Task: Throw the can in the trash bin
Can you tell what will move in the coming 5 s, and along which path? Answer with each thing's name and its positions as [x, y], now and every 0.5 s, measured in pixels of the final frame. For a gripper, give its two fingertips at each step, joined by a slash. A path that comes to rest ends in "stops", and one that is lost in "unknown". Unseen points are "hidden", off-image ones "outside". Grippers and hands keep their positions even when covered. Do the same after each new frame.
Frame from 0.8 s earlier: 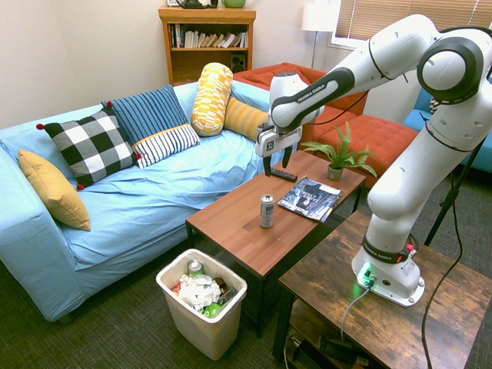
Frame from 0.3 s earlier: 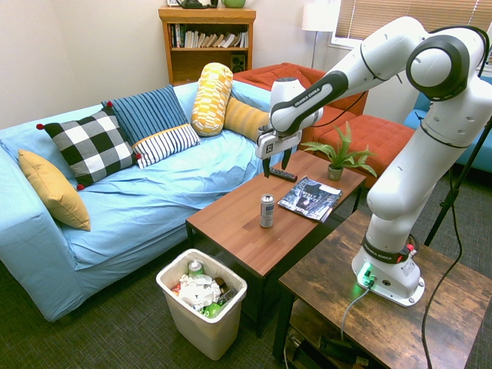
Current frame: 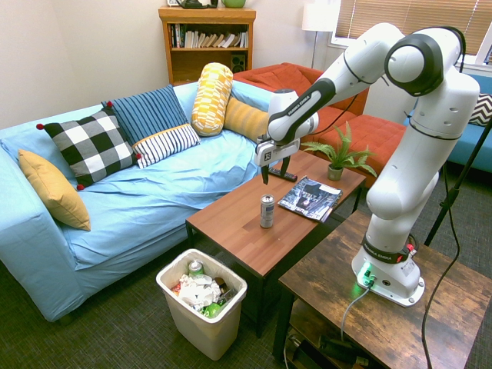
silver drink can: [267, 211] [267, 211] [267, 211] [267, 211] [266, 212] [263, 209] [253, 203] [226, 211] [199, 219] [191, 245] [188, 247]
robot gripper: [265, 184]/[282, 176] [258, 194]/[274, 186] [254, 203]/[271, 195] [255, 209]/[271, 201] [258, 212]/[272, 205] [259, 211]/[271, 205] [251, 206]/[261, 201] [225, 215]/[234, 208] [198, 224]/[208, 215] [191, 252]/[198, 243] [188, 255]/[196, 245]

